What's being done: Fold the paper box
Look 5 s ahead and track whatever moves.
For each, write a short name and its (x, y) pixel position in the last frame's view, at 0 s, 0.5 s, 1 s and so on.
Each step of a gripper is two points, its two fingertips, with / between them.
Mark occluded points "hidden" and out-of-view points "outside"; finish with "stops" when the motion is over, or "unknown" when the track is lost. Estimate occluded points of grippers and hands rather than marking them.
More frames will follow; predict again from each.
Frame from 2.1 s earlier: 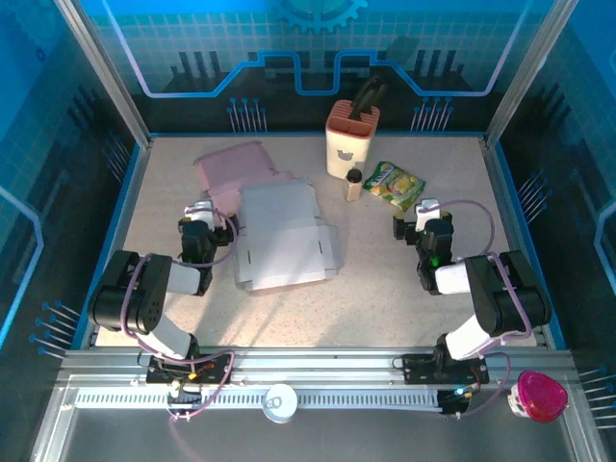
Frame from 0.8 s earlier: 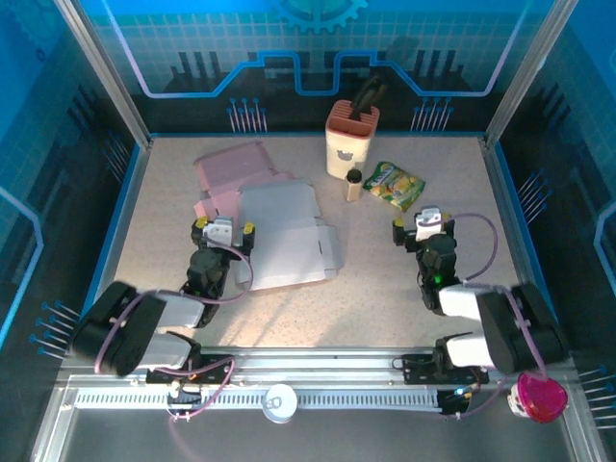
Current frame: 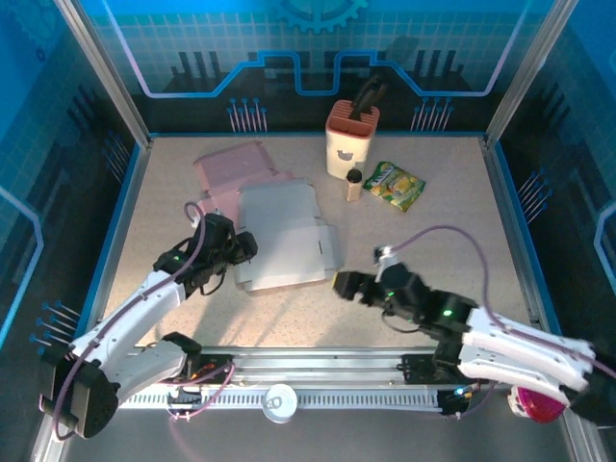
white paper box: (284, 237) (289, 236) (295, 236) (299, 235) (301, 233) (300, 228) (298, 216) (311, 193) (331, 202) (352, 218) (358, 227)
robot's left gripper: (224, 252)/(249, 242) (231, 249)/(245, 239) (240, 245)/(252, 237) (255, 254)/(266, 248) (256, 257)/(267, 251) (256, 257)/(267, 251) (250, 253)/(270, 248) (241, 230)/(269, 238) (249, 216)/(278, 231) (268, 237)/(294, 260) (247, 232)/(270, 240)
robot's right gripper: (337, 276)/(360, 280) (291, 289)/(303, 298) (291, 280)/(300, 292) (302, 276)/(310, 289) (307, 266)/(313, 278) (311, 261)/(313, 265) (308, 254)/(308, 254) (302, 194)/(302, 194) (322, 197)/(322, 197) (339, 221)/(339, 221) (349, 214)/(349, 214)

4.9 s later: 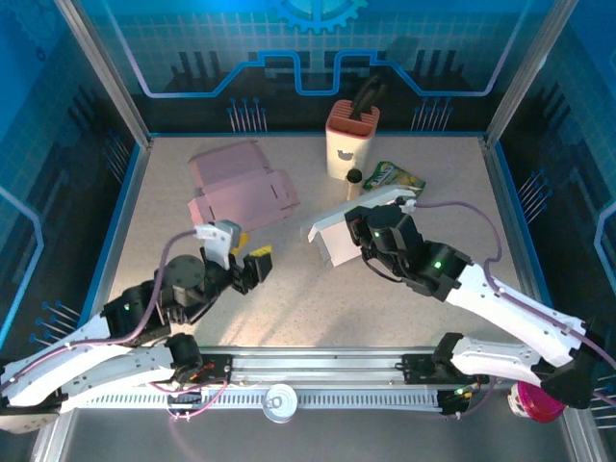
white paper box: (358, 223) (356, 240) (352, 254) stops
robot's left gripper: (249, 237)/(271, 248) (255, 239)/(278, 241) (249, 254)/(270, 253) (260, 257)/(274, 257) (272, 257)/(285, 261) (279, 260)/(292, 266) (290, 260)/(302, 269) (301, 260)/(307, 266) (302, 260)/(306, 263) (305, 257)/(310, 261) (304, 252)/(314, 258)
robot's right gripper: (350, 214)/(350, 214) (342, 218)/(342, 218) (331, 231)/(331, 231) stops

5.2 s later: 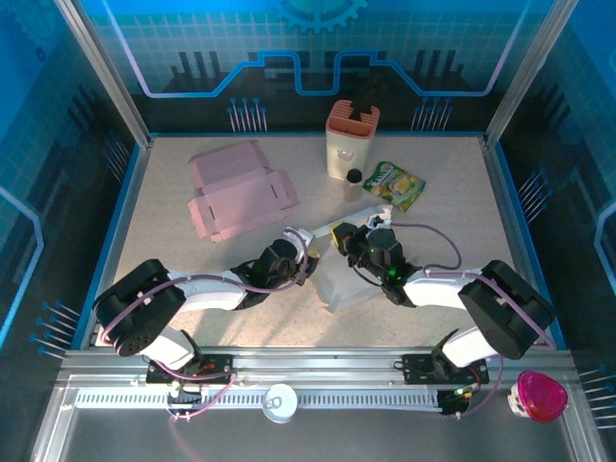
white paper box: (348, 257) (348, 257) (348, 256) (346, 256) (344, 255) (328, 252) (319, 240) (319, 232) (319, 230) (322, 231) (324, 231)
robot's left gripper: (302, 249)/(314, 256) (303, 245)/(312, 250) (304, 242)/(313, 246) (307, 239)/(307, 239) (306, 240)/(307, 240) (278, 233)/(278, 233) (274, 222)/(274, 222) (287, 222)/(287, 222) (288, 222)/(288, 222) stops
robot's right gripper: (333, 228)/(333, 228) (333, 227)/(333, 227) (334, 225)/(334, 225) (335, 224)/(335, 224) (336, 228)/(336, 236) (377, 218)/(382, 232) (382, 215)/(389, 218) (370, 207)/(374, 206) (364, 205)/(369, 202) (360, 208)/(368, 203) (354, 207)/(366, 200)

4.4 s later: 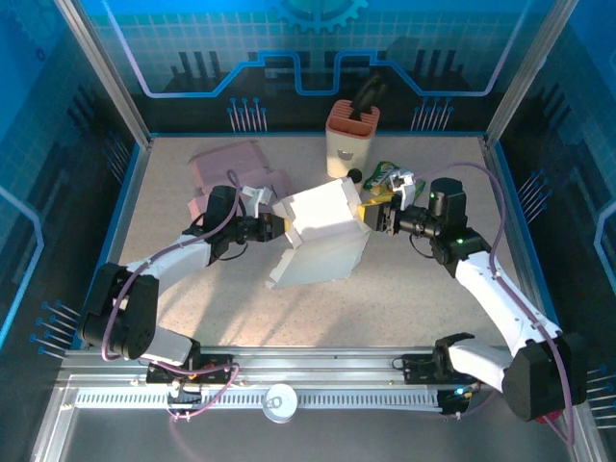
white paper box: (321, 231) (324, 231) (326, 231) (330, 232) (332, 232) (336, 233) (344, 234) (344, 236) (346, 238) (346, 237) (343, 245)
robot's right gripper: (360, 208)/(368, 204) (355, 206)/(367, 200) (353, 205)/(364, 199) (363, 199)/(363, 199) (361, 200)/(364, 199) (367, 198)/(367, 198) (374, 199)/(374, 199) (374, 200)/(378, 199) (374, 203)/(384, 201) (375, 202)/(380, 202) (377, 215)/(377, 215)

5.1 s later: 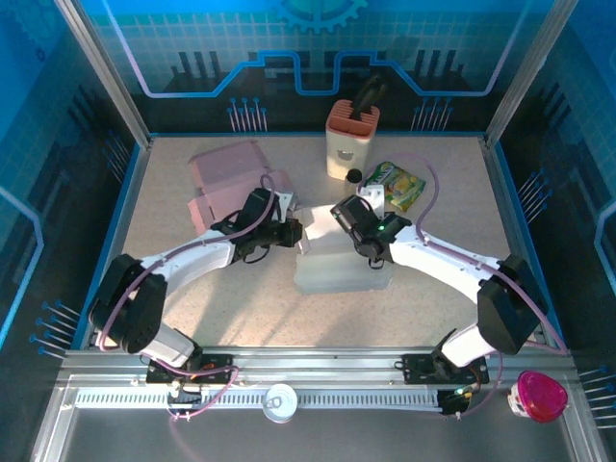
white paper box: (342, 246) (338, 250) (337, 250) (335, 249) (335, 251) (334, 251) (331, 251) (330, 251) (330, 253) stops
robot's left gripper: (301, 231)/(301, 231) (305, 236)/(305, 236) (302, 234)/(305, 234) (303, 233)/(303, 233) (301, 234)/(302, 234) (295, 238)/(304, 237) (297, 234)/(297, 234) (295, 237)/(295, 237) (288, 241)/(298, 239) (282, 230)/(302, 227) (287, 239)/(294, 238)
robot's right gripper: (378, 218)/(378, 218) (376, 228)/(376, 228) (374, 228)/(374, 228) (374, 230)/(374, 230) (373, 229)/(373, 229) (372, 231)/(372, 231) (370, 232)/(370, 232) stops

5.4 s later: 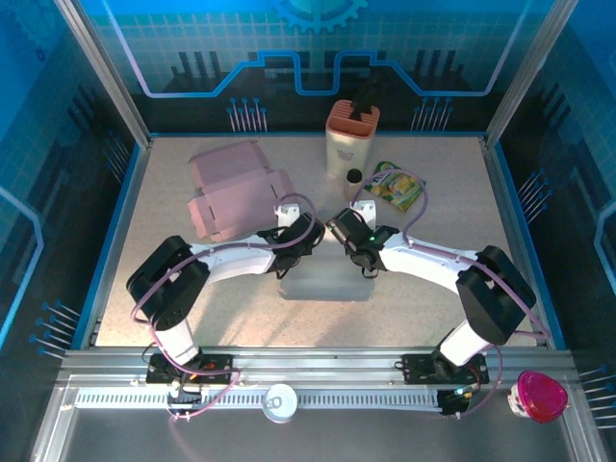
white paper box: (330, 256) (330, 257) (336, 265) (336, 254) (347, 250) (366, 248) (368, 250) (370, 253) (370, 253) (369, 253) (361, 249)
robot's left gripper: (291, 236)/(292, 236) (285, 239)/(297, 237) (275, 235)/(294, 231) (263, 261)/(278, 255) (260, 257)/(273, 251) (268, 260)/(280, 256) (291, 264)/(302, 261) (304, 259)/(315, 257) (286, 260)/(297, 262) (272, 273)/(283, 276) (275, 275)/(287, 278)
robot's right gripper: (367, 234)/(367, 234) (367, 234)/(367, 234) (371, 237)/(371, 237) (376, 235)/(376, 235) (387, 248)/(387, 248) (388, 281)/(388, 281) (383, 280)/(387, 293) (381, 238)/(395, 249) (343, 233)/(362, 233) (342, 235)/(346, 235) (354, 221)/(354, 221)

